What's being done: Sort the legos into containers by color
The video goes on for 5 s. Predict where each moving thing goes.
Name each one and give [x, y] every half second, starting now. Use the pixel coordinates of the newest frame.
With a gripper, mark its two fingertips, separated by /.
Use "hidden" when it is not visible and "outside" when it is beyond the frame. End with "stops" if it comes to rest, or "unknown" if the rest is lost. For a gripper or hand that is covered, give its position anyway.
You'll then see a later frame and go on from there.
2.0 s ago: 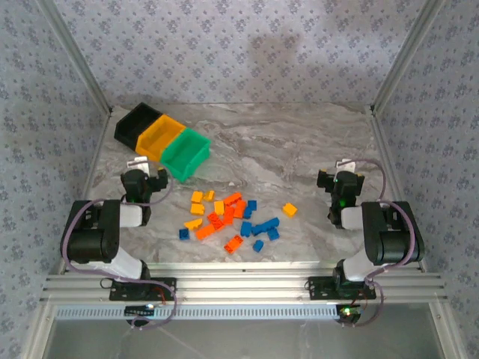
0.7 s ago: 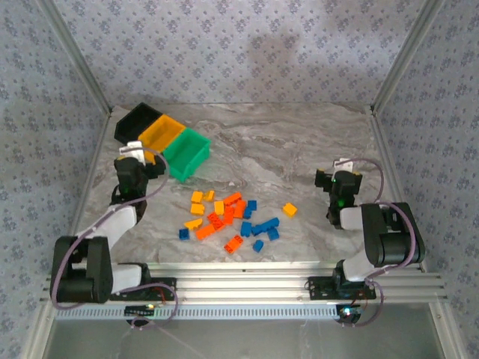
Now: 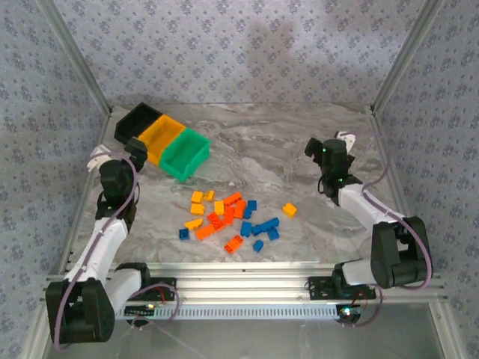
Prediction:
joined black, yellow and green bins: [162, 141] [162, 141] [162, 141] [163, 142] [169, 144] [192, 151] [237, 158] [240, 165] stops
robot's left gripper: [120, 160]/[134, 141] [135, 165]/[146, 145] [137, 171]/[147, 152] [137, 173]/[148, 153] [139, 175]/[149, 156] [142, 174]/[155, 155] [148, 176]/[163, 158] [152, 177]/[167, 160] [167, 181]/[185, 168] [170, 189]/[189, 176] [170, 189]/[189, 176]
robot's right gripper: [315, 142]/[339, 153] [230, 148]/[252, 160] [197, 147]/[215, 160] [195, 153]/[207, 161] [203, 154]/[206, 156] [237, 151]/[239, 152] [282, 155]/[284, 155] [285, 161]/[289, 162] [283, 167]/[301, 176] [285, 195]/[302, 207] [283, 206]/[297, 214]

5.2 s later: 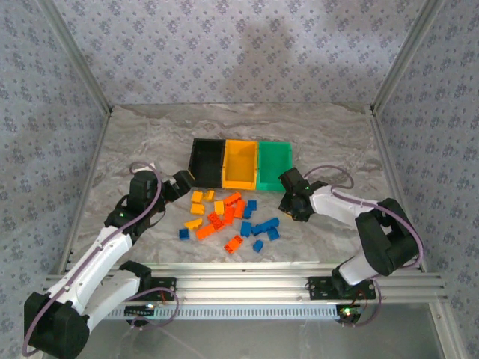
yellow lego brick: [290, 211] hidden [275, 165] [278, 171] hidden hidden [278, 171] [277, 173] stops
robot's left gripper: [169, 189]/[188, 176] [169, 189]/[189, 177] [167, 194]/[187, 182] [180, 207]/[199, 202] [185, 209]/[205, 209] [190, 205]/[202, 205] [214, 192]/[225, 193] [271, 161]/[281, 163] [277, 155]/[295, 157] [253, 163]/[279, 168] [200, 200]/[227, 202]
robot's right gripper: [286, 208]/[295, 213] [272, 175]/[281, 178] [269, 161]/[283, 163] [265, 162]/[282, 165] [270, 174]/[288, 177] [272, 172]/[290, 175] [289, 179]/[307, 184] [302, 192]/[319, 200] [302, 194]/[320, 202] [284, 200]/[302, 205] [250, 207]/[265, 207]

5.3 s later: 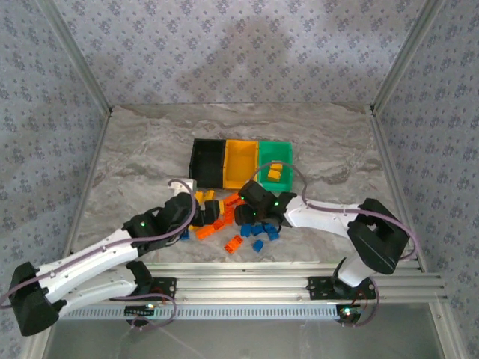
blue lego brick: [245, 229] [246, 228] [247, 228] hidden [237, 169] [234, 165] stops
orange lego brick: [234, 244] [234, 244] [234, 244] [234, 244] [234, 244] [234, 244] [234, 244] [234, 246] [234, 247] hidden [207, 165]
robot's left gripper: [187, 203]/[214, 203] [179, 203]/[206, 202] [176, 204]/[203, 202] [176, 205]/[203, 203] [177, 208]/[203, 206] [200, 216]/[221, 219] [230, 234]/[247, 245] [235, 241]/[245, 249] [232, 236]/[239, 240] [204, 168]/[211, 168] [200, 156]/[215, 154]
robot's right gripper: [240, 216]/[255, 214] [239, 226]/[253, 223] [242, 216]/[249, 215] [238, 163]/[246, 162] [231, 156]/[247, 156] [249, 172]/[268, 172] [268, 181]/[287, 184] [277, 178]/[296, 182] [280, 176]/[299, 181] [281, 176]/[299, 181] [279, 182]/[298, 186]

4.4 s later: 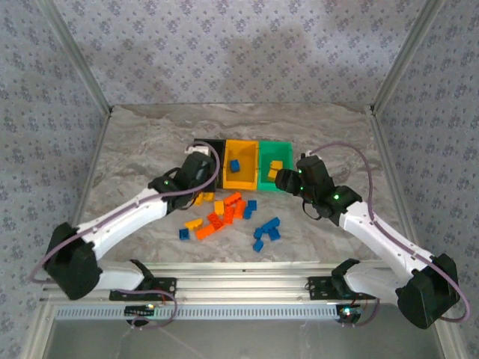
blue lego brick: [274, 234] [274, 234] hidden hidden hidden hidden hidden [242, 171] [240, 171] stops
robot's left gripper: [204, 174]/[212, 174] [201, 156]/[213, 155] [203, 154]/[228, 151] [200, 200]/[224, 199] [187, 206]/[211, 203] [182, 207]/[207, 204] [175, 209]/[201, 205] [172, 214]/[198, 210] [177, 216]/[202, 215] [201, 225]/[219, 230] [211, 231]/[226, 236]
robot's right gripper: [281, 176]/[300, 181] [279, 180]/[298, 184] [271, 192]/[290, 195] [264, 216]/[283, 216] [268, 235]/[285, 234] [271, 234]/[279, 233] [238, 185]/[246, 184] [235, 161]/[246, 161] [236, 156]/[253, 157] [256, 177]/[274, 179] [266, 177]/[283, 180]

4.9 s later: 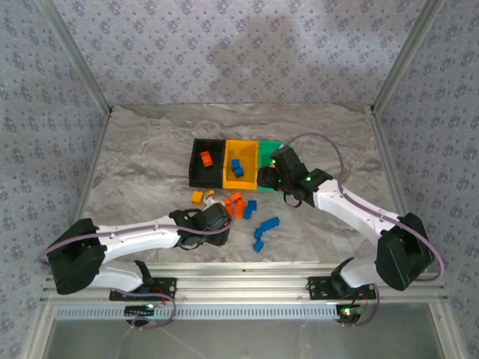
robot's left gripper: [206, 227]/[223, 232] [211, 233]/[233, 242] [201, 234]/[226, 245] [208, 239]/[224, 246] [205, 206]/[222, 209] [199, 160]/[216, 159] [196, 153]/[219, 150] [203, 156]/[229, 153] [185, 202]/[209, 198] [179, 206]/[203, 201] [177, 212]/[201, 208]
robot's right gripper: [263, 176]/[281, 179] [269, 177]/[287, 181] [272, 177]/[290, 181] [274, 176]/[292, 181] [276, 177]/[294, 182] [278, 181]/[296, 186] [277, 186]/[295, 190] [257, 204]/[273, 204] [243, 210]/[257, 211] [249, 212]/[255, 212] [248, 178]/[253, 178]

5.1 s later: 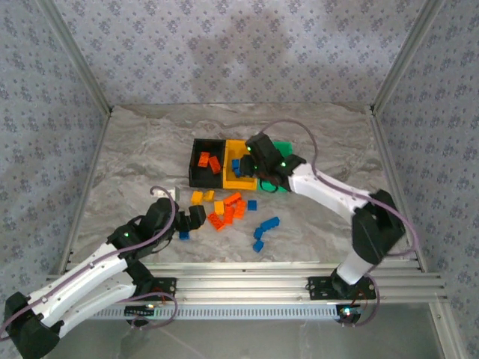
blue lego brick: [184, 234] [184, 234] hidden hidden hidden hidden hidden [239, 170] hidden [249, 164] [249, 164]
robot's left gripper: [176, 213]/[201, 209] [173, 217]/[198, 213] [175, 226]/[200, 225] [177, 237]/[193, 237] [181, 236]/[189, 235] [210, 200]/[218, 200] [237, 158]/[245, 158] [241, 158]/[250, 158] [236, 158]/[256, 158] [224, 187]/[250, 192] [202, 208]/[227, 210]
robot's right gripper: [244, 166]/[250, 166] [234, 160]/[248, 160] [239, 163]/[257, 164] [249, 175]/[267, 177] [252, 175]/[270, 177] [267, 183]/[285, 187] [280, 197]/[297, 202] [280, 197]/[298, 202] [276, 201]/[293, 206] [255, 239]/[274, 236] [250, 245]/[268, 240]

